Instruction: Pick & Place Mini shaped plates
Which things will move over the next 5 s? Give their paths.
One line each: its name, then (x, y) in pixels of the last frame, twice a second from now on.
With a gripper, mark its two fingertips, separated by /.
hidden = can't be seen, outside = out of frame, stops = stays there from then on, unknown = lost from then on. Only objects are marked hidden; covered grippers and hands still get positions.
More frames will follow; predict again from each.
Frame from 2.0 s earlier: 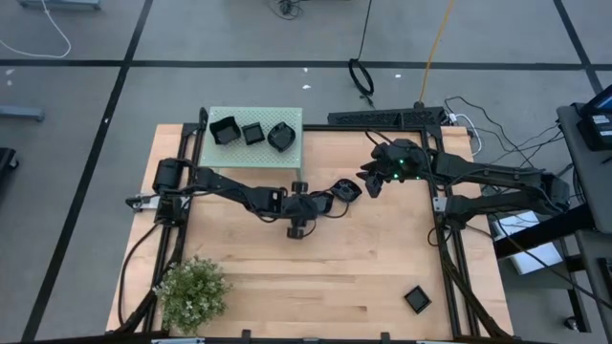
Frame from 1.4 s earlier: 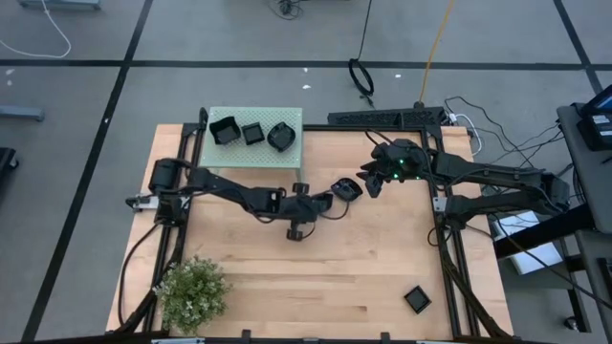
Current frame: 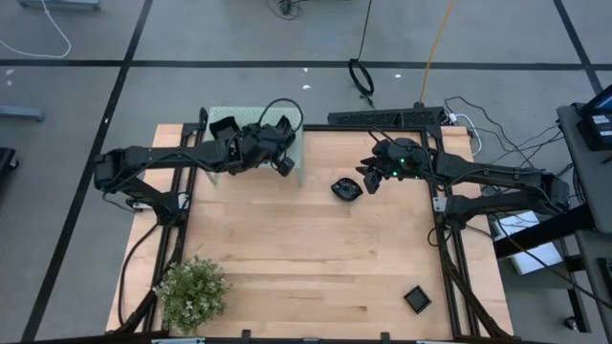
black rounded mini dish: (346, 189) (346, 189) (346, 189) (346, 189) (343, 196) (335, 210) (330, 217) (331, 219) (331, 220) (330, 220) (307, 176)
robot's left gripper: (285, 142)/(285, 142) (285, 143)/(286, 144) (283, 132)/(290, 139) (300, 142)/(306, 151) (301, 145)/(306, 154) (303, 155)/(308, 166) (301, 178)/(304, 190) (311, 210)/(309, 223) (320, 223)/(316, 234) (323, 222)/(320, 230) (326, 222)/(326, 222)
robot's right gripper: (356, 166)/(360, 160) (356, 166)/(360, 160) (359, 170)/(363, 164) (355, 183)/(360, 179) (347, 187)/(350, 185) (335, 204)/(335, 204) (333, 208)/(333, 207) (337, 212)/(340, 205) (356, 209)/(358, 202) stops

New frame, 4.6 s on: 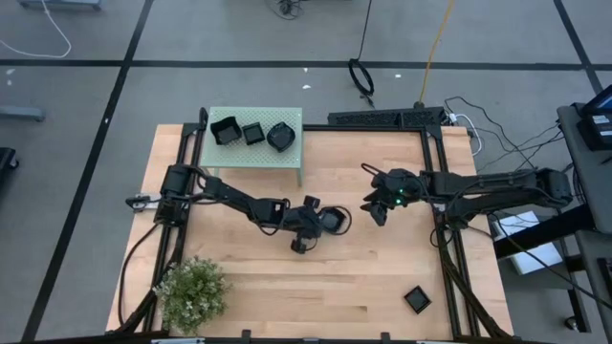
black rounded mini dish: (330, 220) (301, 165) (277, 119) (278, 127) (279, 131) (279, 132) stops
robot's left gripper: (322, 224)/(320, 229) (326, 210)/(326, 210) (284, 130)/(284, 130) (284, 137)/(285, 138) (283, 136)/(283, 136) (281, 135)/(284, 137) (280, 129)/(290, 136) (286, 135)/(296, 144) (287, 141)/(297, 150) stops
robot's right gripper: (359, 206)/(362, 199) (359, 205)/(362, 198) (358, 198)/(362, 191) (357, 197)/(361, 191) (355, 193)/(359, 187) (356, 190)/(360, 185) (356, 191)/(360, 186) (406, 247)/(408, 240) (412, 285)/(406, 277) (411, 297)/(404, 289) (409, 294)/(409, 294)

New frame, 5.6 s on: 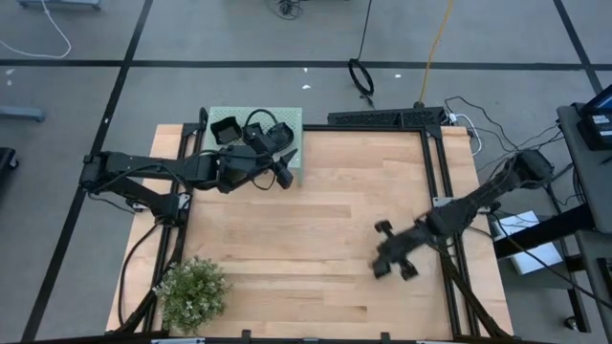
black square mini dish: (381, 268) (324, 224) (295, 217) (295, 220) (295, 220) (295, 220) (295, 220) (290, 192) (284, 161) (269, 132) (253, 128)
robot's left gripper: (288, 140)/(298, 150) (292, 142)/(300, 154) (288, 140)/(296, 153) (280, 141)/(288, 154) (285, 184)/(287, 197) (297, 210)/(296, 222) (295, 221)/(293, 233) (294, 227)/(294, 228) (301, 222)/(300, 222) (275, 145)/(275, 145) (258, 132)/(259, 133)
robot's right gripper: (377, 264)/(377, 263) (320, 216)/(320, 216) (294, 208)/(294, 208) (299, 210)/(302, 204) (348, 191)/(352, 183) (377, 189)/(381, 184) stops

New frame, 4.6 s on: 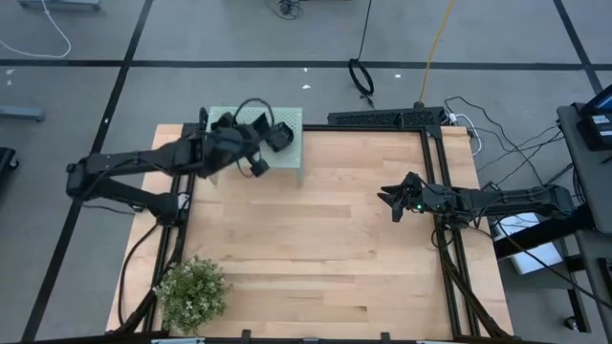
robot's left gripper: (267, 134)/(267, 135) (257, 133)/(258, 134) (253, 137)/(254, 138) (252, 135)/(254, 138) (250, 130)/(255, 139) (219, 116)/(226, 126) (215, 138)/(219, 147) (239, 153)/(241, 163) (247, 168)/(247, 177) (251, 183)/(251, 191) (250, 181)/(252, 190)
robot's right gripper: (378, 192)/(381, 188) (378, 192)/(381, 188) (378, 192)/(381, 188) (378, 192)/(381, 188) (378, 192)/(381, 188) (378, 192)/(381, 188) (378, 193)/(381, 189) (381, 185)/(382, 181) (384, 182)/(385, 178) (389, 179)/(390, 175) (392, 178)/(392, 174)

